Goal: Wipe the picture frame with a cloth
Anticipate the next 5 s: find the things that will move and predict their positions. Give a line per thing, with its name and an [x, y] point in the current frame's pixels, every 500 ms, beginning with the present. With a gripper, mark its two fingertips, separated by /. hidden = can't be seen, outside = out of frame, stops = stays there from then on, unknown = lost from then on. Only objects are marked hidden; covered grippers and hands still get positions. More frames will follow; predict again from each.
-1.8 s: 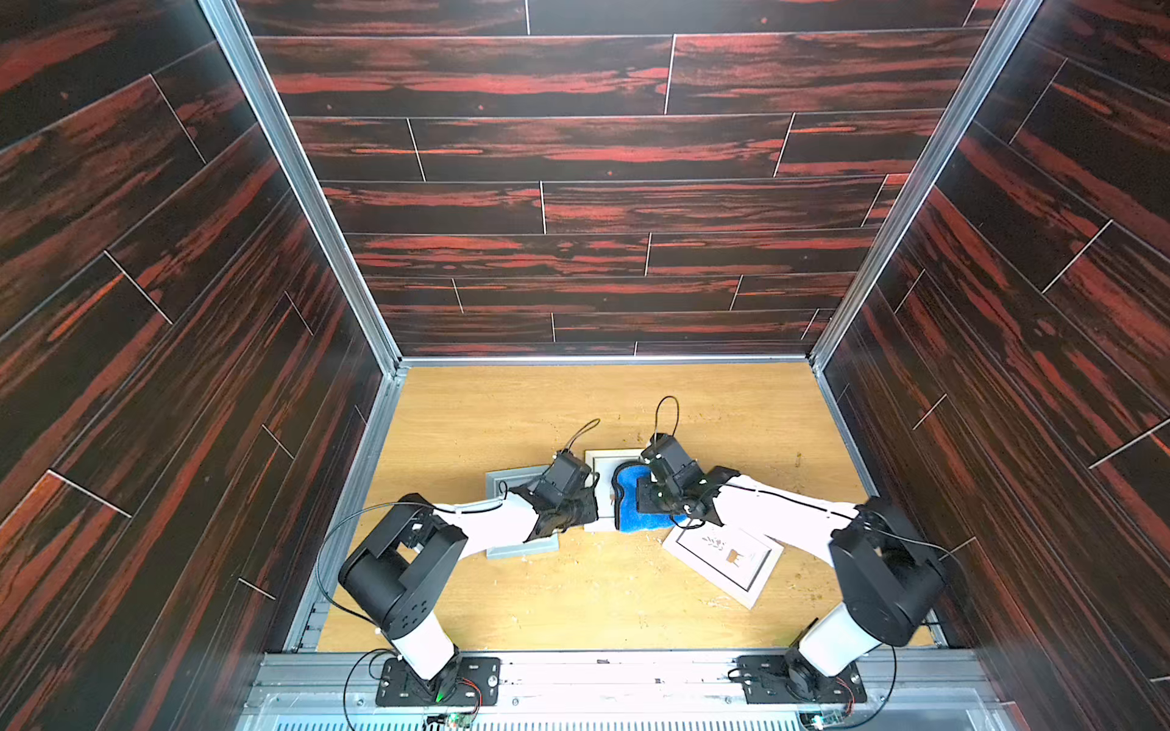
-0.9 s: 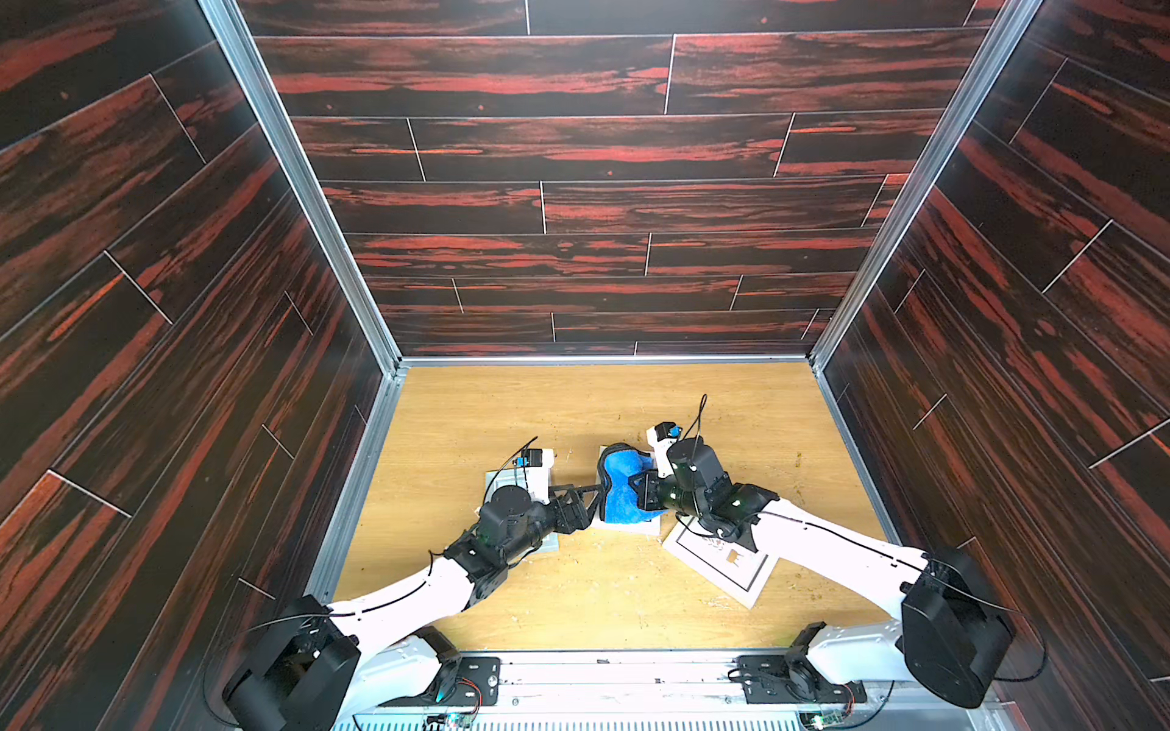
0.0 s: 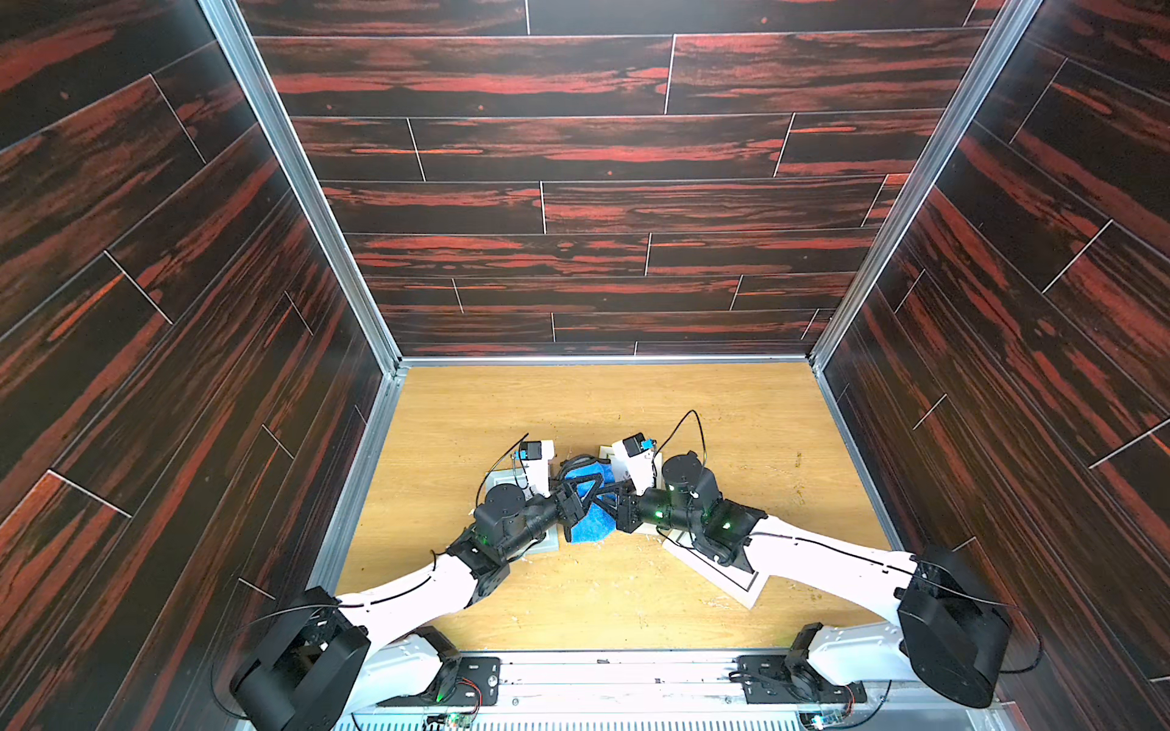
blue cloth: [589, 501] [565, 486] [572, 475] [585, 476] [588, 481] [586, 493] [585, 501] stops
robot's left gripper: [590, 477]/[602, 478] [568, 463]/[572, 462] [571, 445]/[575, 444] [604, 445]/[608, 445] [602, 479]/[606, 479] [600, 478]/[605, 478] [598, 462]/[602, 462] [598, 462]/[603, 461] [601, 463]/[606, 462] [600, 486]/[605, 485] [601, 497]/[605, 496]
robot's right gripper: [589, 495]/[590, 494] [596, 485]/[615, 476] [643, 493]/[664, 493] [644, 500]/[659, 500] stops

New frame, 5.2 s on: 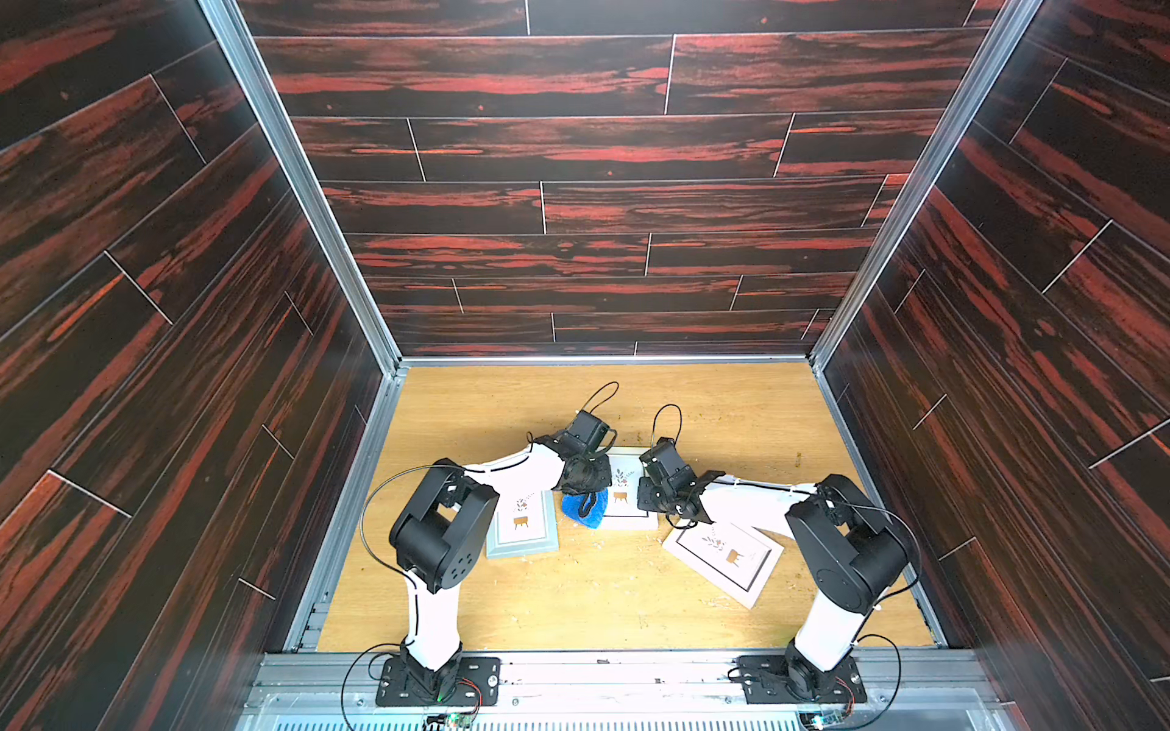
blue cloth: [583, 506] [605, 534] [609, 535] [609, 537] [595, 532] [598, 517] [609, 485] [595, 479] [605, 474] [601, 472] [610, 470]
robot's left gripper: [600, 484]/[604, 483] [621, 512]/[625, 511] [626, 512]/[630, 511] [617, 514]/[621, 512] [615, 513]/[619, 511] [595, 476]/[599, 474] [616, 460]/[620, 459] [603, 459]/[607, 458] [608, 453]/[612, 452] [625, 451]/[629, 451] [626, 446]/[630, 446]

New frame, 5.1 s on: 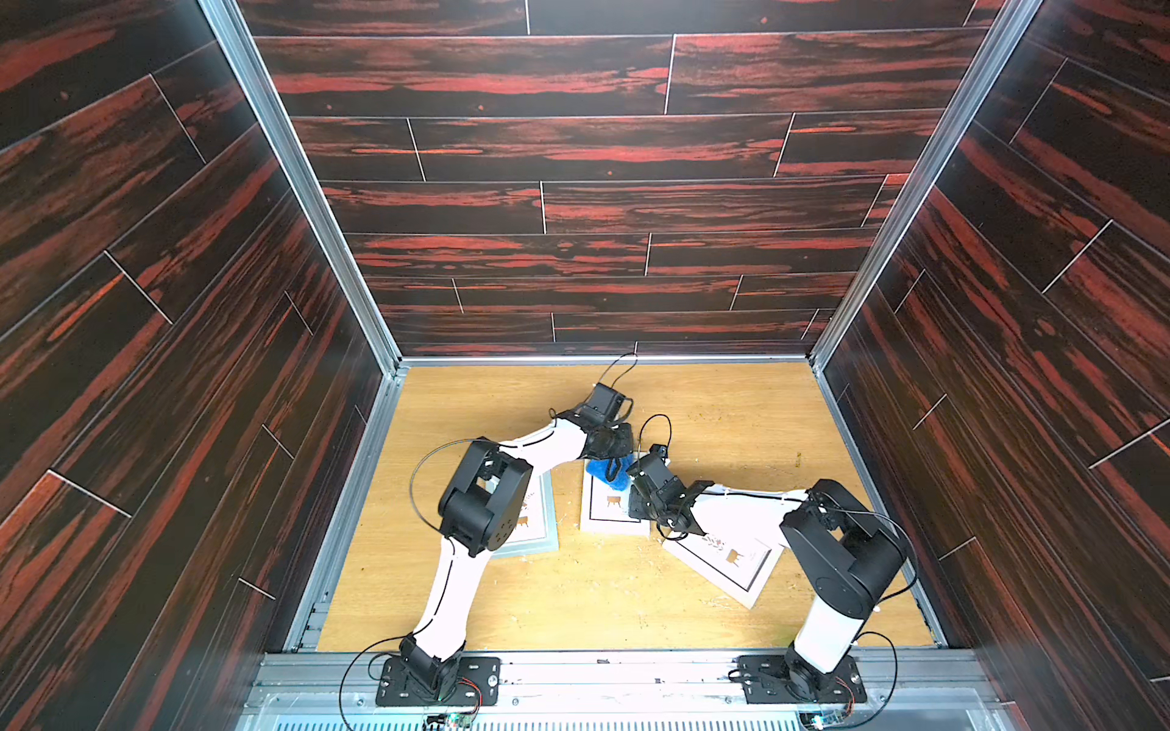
blue cloth: [612, 470] [614, 470] [587, 463] [607, 467] [602, 472] [589, 470] [581, 471] [576, 474] [593, 467] [610, 459] [626, 458]
robot's left gripper: [623, 447]/[627, 447] [627, 447]/[632, 446] [614, 445]/[618, 444] [611, 446]/[615, 445] [599, 450]/[603, 448] [605, 454]/[609, 453] [605, 466]/[609, 465] [585, 458]/[589, 457] [597, 438]/[598, 437] [617, 449]/[619, 448] [579, 458]/[601, 454]
robot's right gripper: [636, 500]/[645, 501] [636, 500]/[645, 501] [636, 500]/[645, 501] [636, 501]/[646, 501] [636, 503]/[646, 503] [636, 503]/[646, 503] [636, 503]/[646, 503] [642, 486]/[667, 487] [617, 485]/[637, 478] [608, 485]/[615, 481] [633, 468]/[635, 467]

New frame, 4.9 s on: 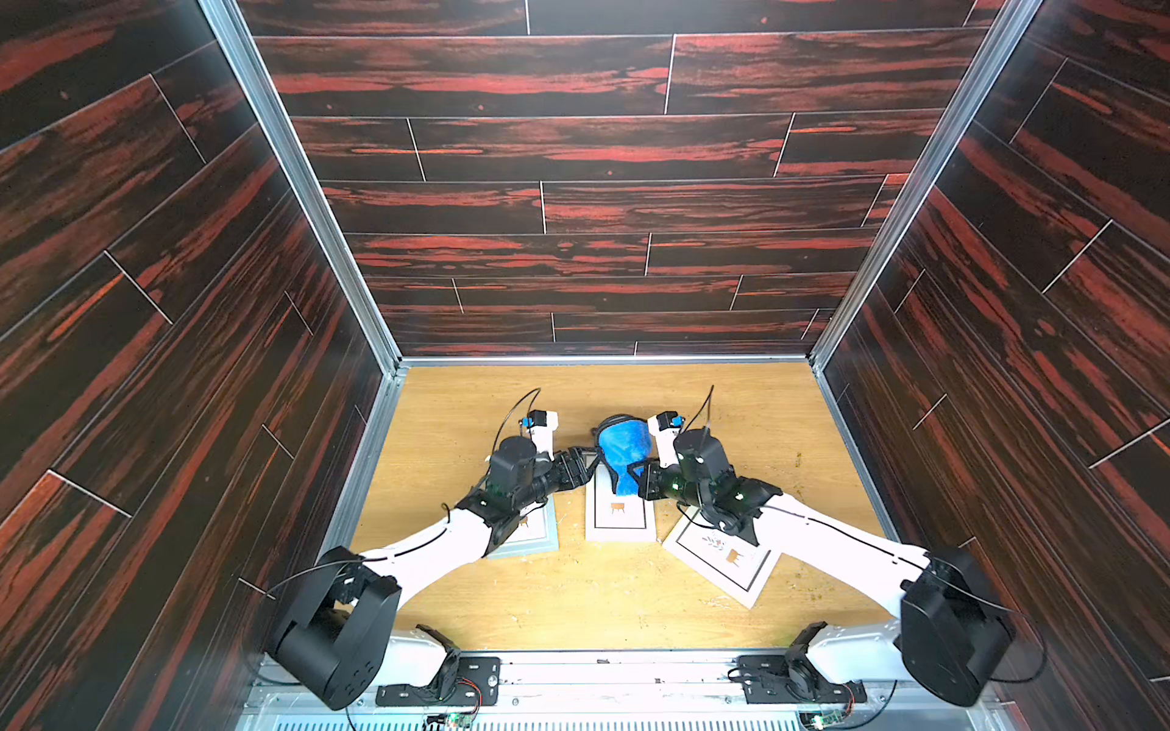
blue cloth: [623, 453] [629, 482] [626, 488] [627, 482] [628, 475] [629, 478] [625, 469] [627, 467] [630, 479] [634, 490] [635, 496]
robot's left gripper: [584, 457]/[604, 453] [573, 510]/[597, 509] [581, 512]/[595, 511] [582, 509]/[595, 508] [594, 504]/[605, 504] stops
robot's right gripper: [628, 468]/[630, 467] [641, 499]/[643, 498] [635, 479]/[638, 479] [639, 487]/[642, 487] [643, 500]/[645, 500] [634, 496]/[637, 496] [630, 487]/[632, 487] [631, 479]/[634, 479] [624, 479]/[627, 479] [642, 500]/[644, 500] [660, 507]/[662, 507]

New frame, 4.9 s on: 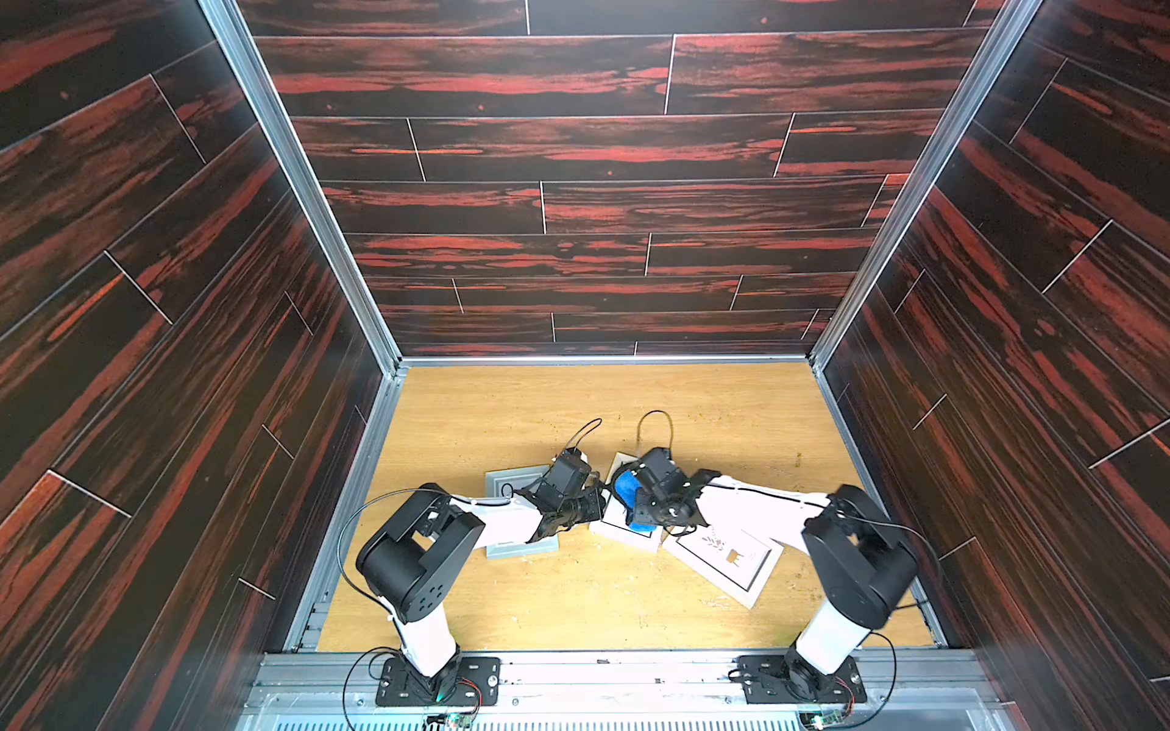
blue cloth: [636, 499] [633, 490] [629, 481] [631, 482] [614, 503] [620, 499] [620, 468] [623, 455] [619, 452] [613, 450] [620, 474]
robot's right gripper: [646, 510]/[649, 511] [646, 492]/[649, 492] [635, 488]/[638, 488] [636, 489]/[638, 489] [616, 517]/[619, 517] [624, 512]/[627, 512] [629, 485]/[632, 485] [630, 470]/[632, 470] [623, 465]/[625, 465] [618, 462]/[620, 462] [628, 489]/[631, 489]

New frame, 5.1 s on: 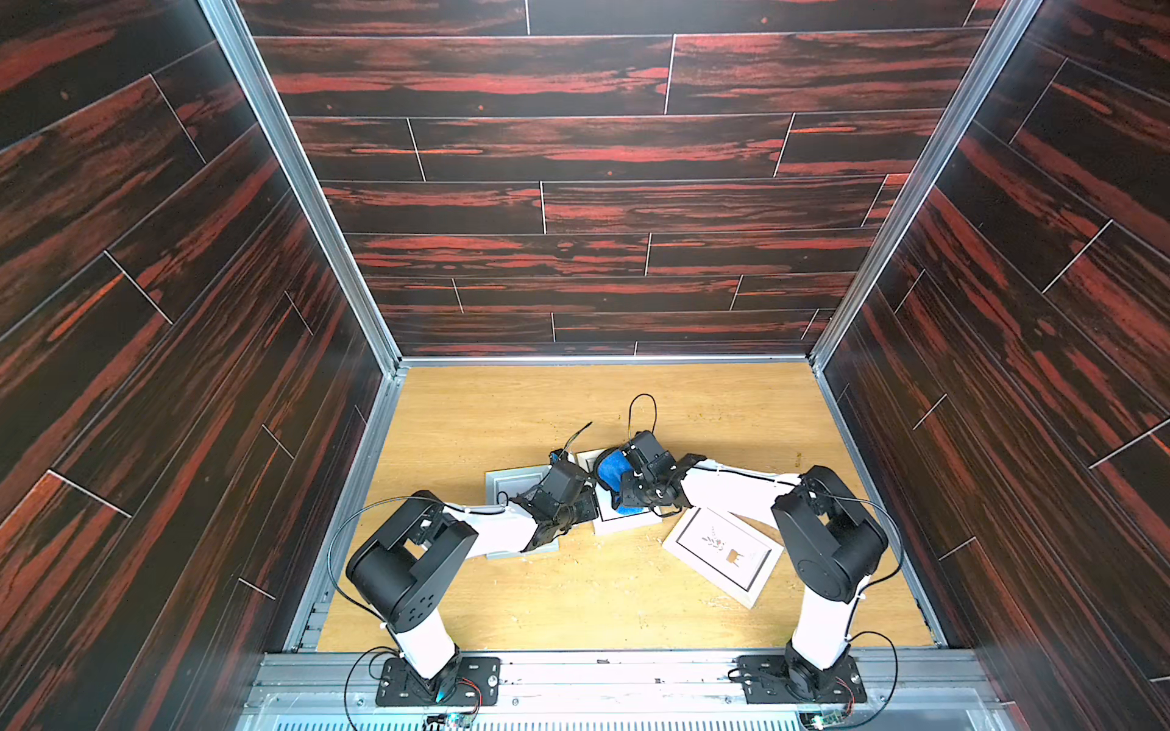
blue cloth: [622, 481] [618, 458] [610, 454] [598, 455] [625, 486] [629, 488] [624, 493] [631, 492] [631, 448] [620, 459] [615, 462]
robot's right gripper: [629, 493]/[632, 493] [630, 487]/[633, 487] [619, 474]/[621, 474] [601, 470]/[603, 470] [633, 501]/[635, 501] [637, 503]/[639, 503] [638, 504]/[640, 504] [641, 505]/[644, 505] [637, 462]/[640, 462] [625, 473]/[628, 473] [625, 468]/[628, 468]

